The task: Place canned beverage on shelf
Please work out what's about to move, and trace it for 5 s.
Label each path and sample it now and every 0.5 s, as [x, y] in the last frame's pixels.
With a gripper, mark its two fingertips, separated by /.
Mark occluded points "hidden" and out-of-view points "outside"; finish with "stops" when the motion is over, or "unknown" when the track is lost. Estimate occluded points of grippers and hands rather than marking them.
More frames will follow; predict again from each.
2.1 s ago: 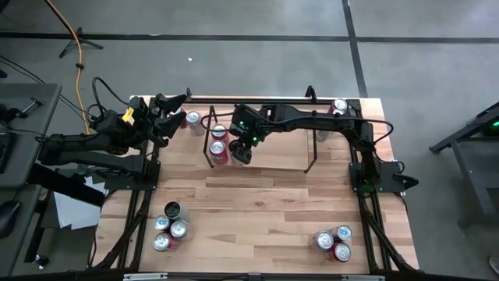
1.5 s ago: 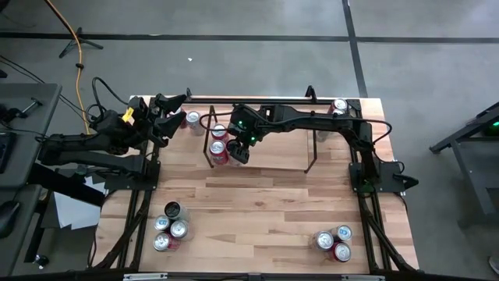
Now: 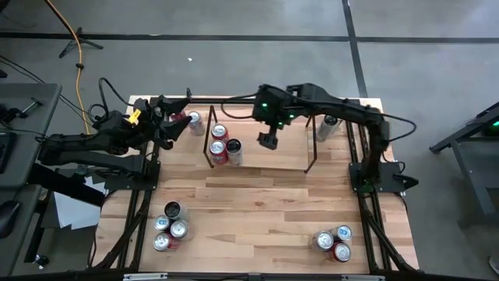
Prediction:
silver can with black top: [327, 129] [327, 129] [327, 129] [327, 129] [327, 129] [327, 129] [330, 112] [326, 94] [303, 106] [283, 128] [263, 149]
robot's right gripper: [259, 140]/[264, 121] [276, 134]/[286, 120] [312, 111]/[332, 107] [324, 112]/[344, 114] [322, 117]/[340, 122] [322, 120]/[338, 125] [326, 121]/[338, 122] [330, 88]/[343, 88] [275, 130]/[280, 121] [262, 149]/[265, 138] [263, 150]/[264, 138]

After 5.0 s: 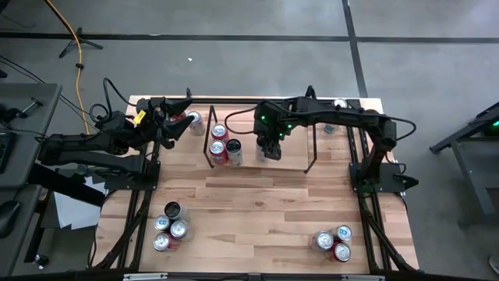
robot's right gripper: [263, 150]/[264, 138] [261, 151]/[263, 139] [258, 150]/[259, 138] [262, 153]/[264, 135] [267, 145]/[267, 125] [270, 151]/[263, 132] [266, 152]/[255, 134] [264, 147]/[253, 131] [265, 153]/[254, 137] [264, 148]/[256, 131] [258, 149]/[250, 131]

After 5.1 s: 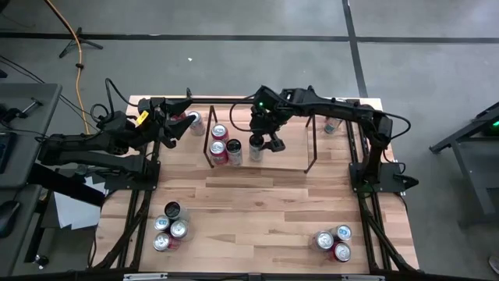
silver can with black top: [257, 148] [256, 148] [256, 148] [256, 148] [256, 148] [256, 148] [256, 148] [256, 147] [256, 142] [255, 138] [249, 133]
robot's left gripper: [193, 101]/[195, 115] [193, 101]/[194, 115] [192, 101]/[194, 114] [191, 99]/[191, 113] [190, 99]/[190, 114] [188, 94]/[188, 108] [189, 95]/[190, 110] [188, 90]/[191, 104] [189, 91]/[191, 104] [186, 90]/[188, 103] [185, 89]/[185, 102]
robot's right gripper: [259, 150]/[251, 133] [255, 150]/[253, 133] [252, 154]/[251, 136] [249, 150]/[255, 134] [247, 150]/[257, 136] [248, 147]/[261, 136] [250, 147]/[265, 138] [249, 143]/[265, 137] [249, 143]/[264, 139] [251, 136]/[257, 126] [247, 135]/[247, 124]

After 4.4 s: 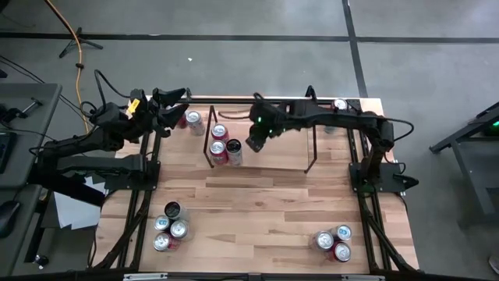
silver can with black top: [257, 139] [250, 134] [245, 132] stops
robot's right gripper: [251, 138]/[260, 129] [248, 137]/[249, 126] [244, 138]/[244, 127] [242, 140]/[241, 125] [245, 136]/[243, 119] [250, 128]/[251, 112] [246, 131]/[250, 115] [243, 127]/[251, 116] [240, 122]/[254, 121] [237, 126]/[251, 122] [246, 136]/[248, 117]

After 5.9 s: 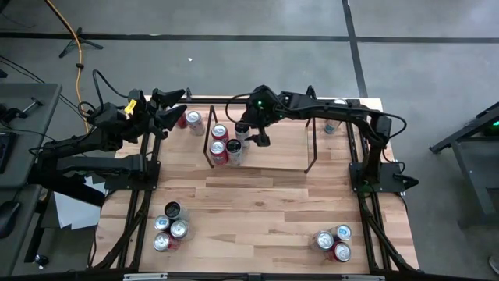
robot's right gripper: [245, 139]/[241, 121] [243, 135]/[241, 123] [241, 139]/[237, 127] [241, 140]/[236, 126] [243, 137]/[238, 121] [258, 135]/[256, 119] [258, 147]/[258, 146] [251, 135]/[251, 135] [248, 129]/[248, 129] [245, 129]/[245, 129] [243, 133]/[243, 133]

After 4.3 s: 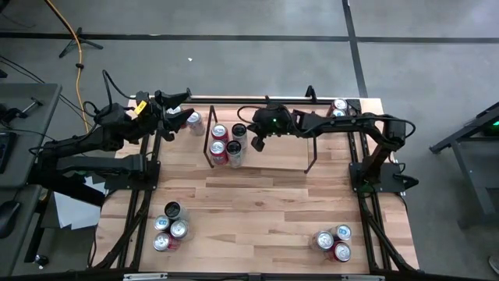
robot's left gripper: [190, 94]/[193, 108] [190, 94]/[193, 108] [187, 94]/[191, 108] [188, 103]/[189, 119] [189, 106]/[189, 123] [188, 105]/[189, 120] [181, 141]/[191, 151] [162, 193]/[178, 201] [164, 202]/[181, 212] stops
robot's right gripper: [246, 128]/[246, 128] [243, 132]/[243, 132] [245, 132]/[245, 132] [275, 121]/[275, 121] [281, 124]/[281, 124] [280, 125]/[281, 125] [281, 121]/[281, 121] stops

